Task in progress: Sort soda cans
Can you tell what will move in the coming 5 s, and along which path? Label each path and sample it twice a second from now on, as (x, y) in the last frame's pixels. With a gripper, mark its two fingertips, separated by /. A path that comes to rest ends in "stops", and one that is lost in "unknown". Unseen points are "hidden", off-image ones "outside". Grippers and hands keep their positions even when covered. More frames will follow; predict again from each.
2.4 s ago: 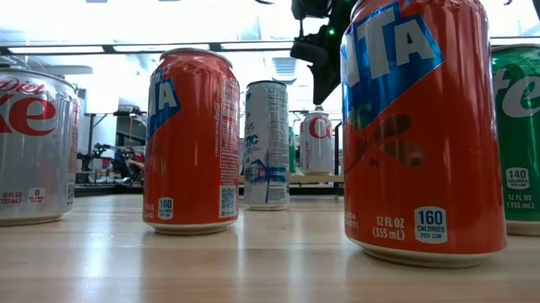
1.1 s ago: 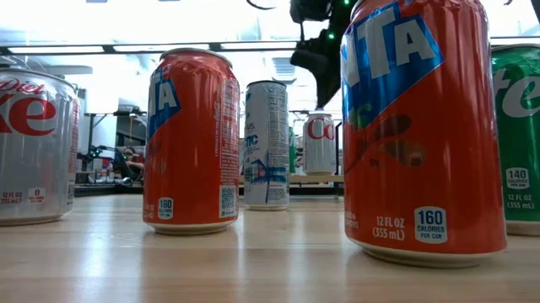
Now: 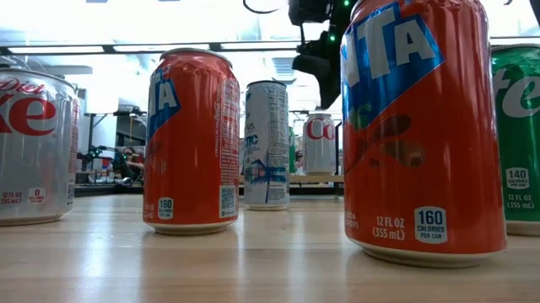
silver Diet Coke can: (319, 144) (324, 143) (326, 142) (326, 141) (324, 141) (322, 151) (320, 166) (318, 181) stops
orange Fanta can: (423, 120) (423, 120) (423, 120) (423, 120) (423, 120) (425, 120) (429, 119) (433, 119) stops
robot's right gripper: (326, 111)/(327, 111) (325, 116)/(325, 116) (316, 114)/(317, 114) (317, 114)/(317, 114) (319, 118)/(319, 118) (316, 123)/(316, 123) (316, 116)/(316, 116) (316, 90)/(316, 91) (344, 43)/(344, 44) (389, 64)/(388, 64) (396, 82)/(396, 82)

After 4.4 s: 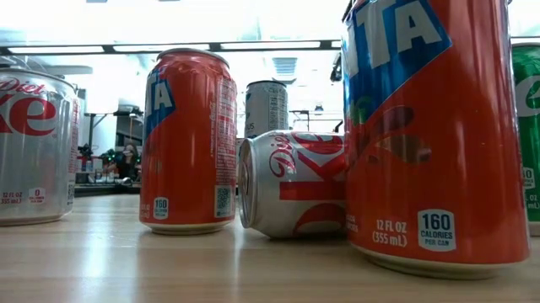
silver Diet Coke can: (317, 184) (317, 184) (317, 184) (317, 184) (317, 184) (317, 184) (317, 184) (311, 184) (306, 184) stops
orange Fanta can: (434, 119) (434, 119) (434, 119) (434, 119) (434, 119) (434, 119) (434, 119) (434, 119) (434, 119) (423, 118) (409, 118)
robot's left gripper: outside outside outside outside outside (207, 5)/(207, 5) (205, 17)/(205, 17) (206, 22)/(206, 22) (205, 23)/(205, 23) (202, 33)/(202, 33) (196, 26)/(196, 26)
robot's right gripper: (381, 58)/(381, 59) (396, 82)/(395, 82) (383, 76)/(382, 76) (385, 81)/(384, 81) (416, 119)/(382, 122) (461, 155)/(377, 153) (437, 163)/(361, 160) (415, 169)/(360, 161) (430, 160)/(368, 155) (412, 136)/(349, 137) (403, 189)/(341, 171)

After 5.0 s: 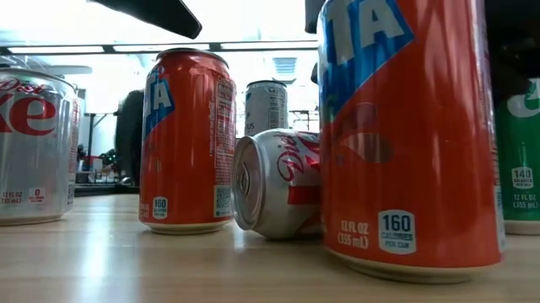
silver Diet Coke can: (302, 184) (299, 184) (296, 184) (292, 184) (288, 184) (291, 179) (299, 128) (312, 21) (314, 0) (313, 0) (309, 0)
robot's left gripper: (196, 26)/(196, 26) (196, 3)/(196, 3) outside outside outside outside outside outside outside outside outside
robot's right gripper: (403, 189)/(341, 171) (375, 179)/(344, 170) (365, 122)/(341, 123) (349, 130)/(325, 130) (334, 172)/(300, 163) (333, 203)/(302, 188) (340, 136)/(315, 133) outside/(290, 1) outside outside outside

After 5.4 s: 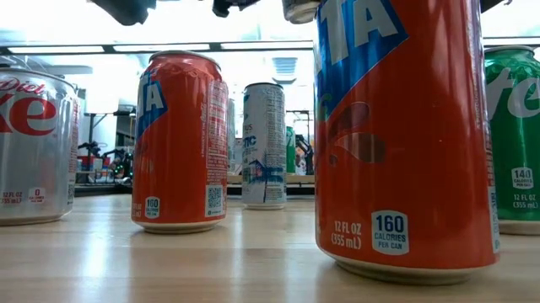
silver Diet Coke can: (305, 0) (290, 0) (275, 0) (265, 0) (271, 0) (272, 6) (285, 39) (297, 71) (302, 98) (306, 119) (319, 136)
robot's right gripper: outside outside outside outside outside outside outside (290, 55)/(310, 64) (289, 89)/(312, 93) (290, 105)/(315, 106) (307, 125)/(331, 125)

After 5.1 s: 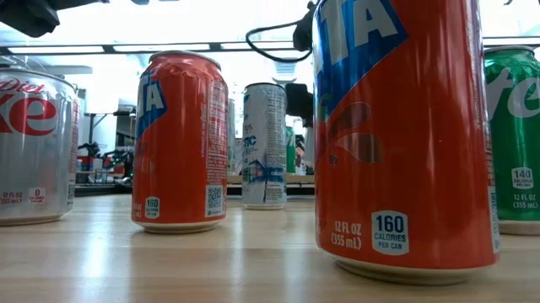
silver Diet Coke can: (321, 139) (322, 140) (323, 141) (323, 142) (323, 142) (320, 141) (311, 139) stops
robot's right gripper: (309, 127)/(334, 127) (309, 128)/(335, 128) (310, 129)/(335, 129) (308, 130)/(334, 129) (308, 131)/(333, 130) (306, 131)/(333, 130) (295, 125)/(321, 126) (295, 135)/(322, 133) (293, 134)/(323, 132) (287, 107)/(315, 106) (276, 66)/(301, 69)

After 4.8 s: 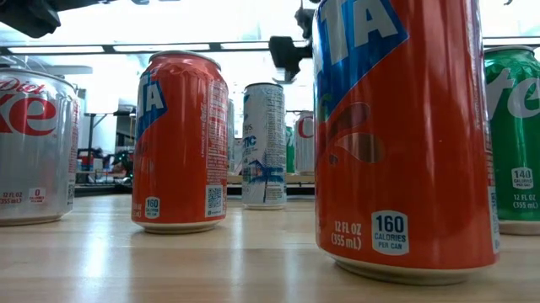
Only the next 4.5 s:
robot's right gripper: (288, 81)/(314, 80) (276, 76)/(295, 83) (314, 102)/(315, 102) (324, 111)/(324, 111) (320, 114)/(320, 114) (305, 108)/(305, 108) (309, 108)/(309, 108) (312, 115)/(312, 115) (324, 119)/(324, 119) (321, 115)/(321, 115)

